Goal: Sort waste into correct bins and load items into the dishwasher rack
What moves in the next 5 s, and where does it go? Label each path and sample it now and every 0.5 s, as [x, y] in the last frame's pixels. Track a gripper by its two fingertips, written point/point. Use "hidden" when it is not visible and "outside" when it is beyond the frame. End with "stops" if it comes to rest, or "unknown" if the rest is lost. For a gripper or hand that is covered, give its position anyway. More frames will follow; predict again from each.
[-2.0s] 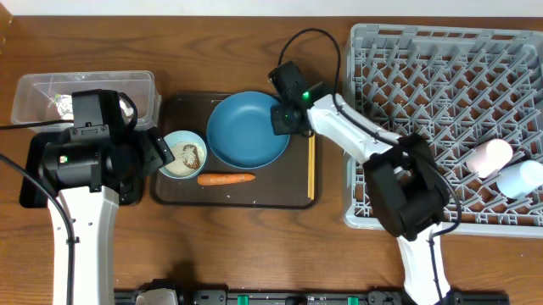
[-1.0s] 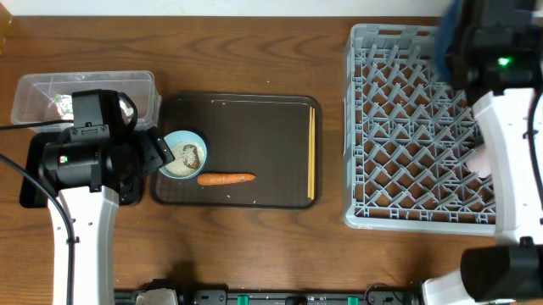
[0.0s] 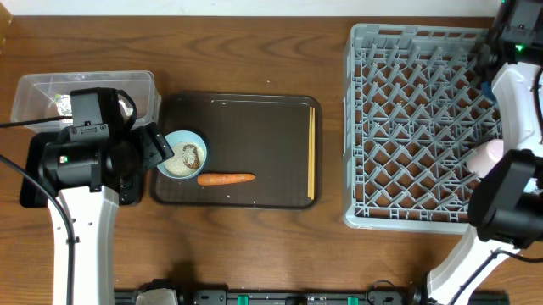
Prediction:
dark blue plate: [507, 68] [517, 58] [526, 49] [535, 59] [527, 54] [506, 54] [496, 60] stops
robot's right gripper: outside [541, 52]/[541, 52] outside outside outside [511, 58]/[516, 57] [496, 71]/[517, 64] [440, 75]/[480, 66] [316, 103]/[348, 90] [280, 155]/[304, 148] [287, 169]/[311, 165]

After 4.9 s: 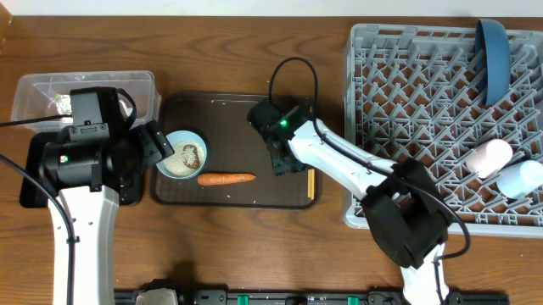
wooden chopstick: [310, 152] [309, 152] [308, 152] [302, 152] [300, 152] [298, 151] [330, 142] [361, 139] [356, 156] stops
robot's right gripper: [287, 167]/[311, 163] [288, 172]/[313, 171] [280, 174]/[305, 175] [286, 177]/[300, 181] [295, 181]/[295, 181] [298, 182]/[298, 182] [336, 151]/[336, 151] [362, 167]/[362, 167] [352, 145]/[369, 147] [306, 143]/[325, 142] [297, 169]/[313, 169]

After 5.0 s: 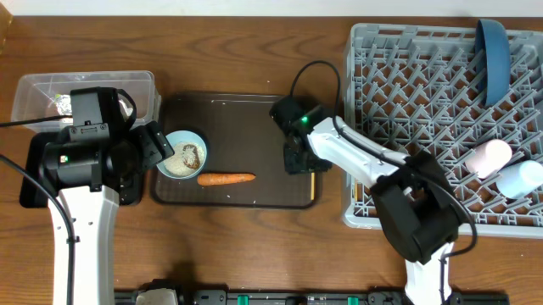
wooden chopstick: [313, 154] [309, 155] [312, 152] [341, 136] [358, 129] [357, 136] [356, 143] stops
robot's left gripper: [124, 163]/[162, 142] [124, 164]/[162, 143] [124, 164]/[162, 144] [124, 164]/[162, 143] [124, 164]/[162, 143] [124, 164]/[162, 144] [124, 164]/[162, 144] [154, 168]/[191, 142] [204, 186]/[227, 153] [213, 196]/[236, 167] [214, 197]/[231, 178]
robot's right gripper: [297, 169]/[313, 169] [303, 171]/[310, 171] [307, 172]/[307, 172] [318, 136]/[318, 136] [360, 148]/[360, 148] [357, 158]/[371, 158] [327, 122]/[352, 119] [333, 138]/[363, 131] [379, 132]/[416, 132] stops

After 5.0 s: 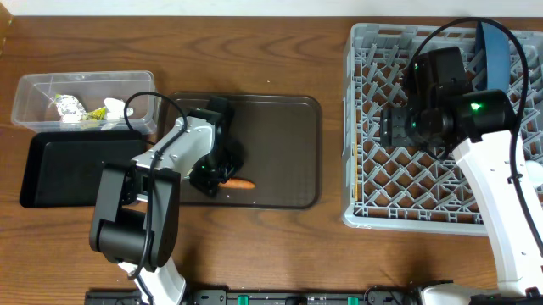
orange carrot: [226, 182] [220, 192] [213, 193] [202, 190] [135, 174] [109, 185] [107, 189] [107, 189] hidden hidden hidden
robot's left gripper: [214, 197]/[231, 178] [210, 200]/[220, 190] [207, 196]/[213, 191] [197, 190]/[204, 185] [122, 172]/[127, 163] [90, 194]/[95, 180] [105, 175]/[119, 149] [176, 143]/[205, 134] [190, 147]/[216, 141] [203, 150]/[219, 147] [204, 154]/[218, 151]

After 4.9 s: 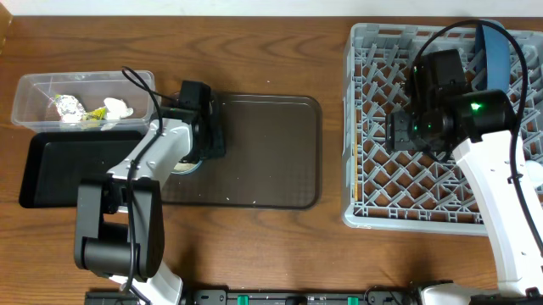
small light blue bowl: [179, 150] [179, 150] [180, 158] [168, 158] [156, 159] [133, 155] [114, 151] [113, 145] [112, 141] stops
white rice: [180, 154] [180, 154] [181, 163] [169, 164] [157, 165] [133, 161] [113, 157] [111, 160] [113, 163] [118, 167] [119, 168]
brown mushroom: hidden hidden hidden hidden [165, 161] [141, 153] [122, 147] hidden hidden [104, 171] [103, 171]
robot's left gripper: [204, 152]/[218, 150] [204, 160]/[215, 158] [205, 161]/[206, 161] [201, 162]/[202, 162] [179, 150]/[180, 150] [152, 138]/[153, 138] [131, 131]/[132, 131] [123, 132]/[123, 131] [111, 123]/[111, 122] stops
robot's right gripper: [388, 138]/[422, 138] [389, 138]/[422, 139] [389, 138]/[422, 139] [389, 139]/[422, 139] [390, 142]/[423, 142] [390, 143]/[424, 143] [390, 144]/[424, 144] [391, 146]/[424, 146] [392, 149]/[425, 150] stops

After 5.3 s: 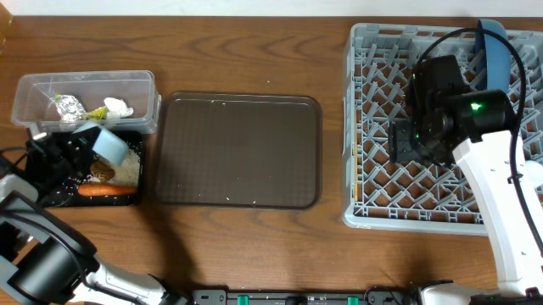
small light blue bowl: [104, 143] [105, 143] [143, 133] [229, 144] [253, 163] [259, 172] [262, 173] [266, 174] [293, 145] [326, 109] hidden
robot's left gripper: [98, 130]/[97, 130] [100, 128]/[100, 128] [146, 117]/[145, 116] [248, 137]/[248, 137] [278, 166]/[279, 166] [271, 173]/[288, 177] [169, 158]/[203, 150] [143, 174]/[175, 155] stops
robot's right gripper: [392, 151]/[426, 151] [393, 155]/[426, 154] [393, 155]/[427, 155] [398, 156]/[432, 157] [406, 157]/[441, 159] [403, 153]/[440, 156] [335, 120]/[369, 114] [284, 149]/[308, 141] [288, 169]/[288, 169] [368, 102]/[368, 102] [502, 116]/[502, 116]

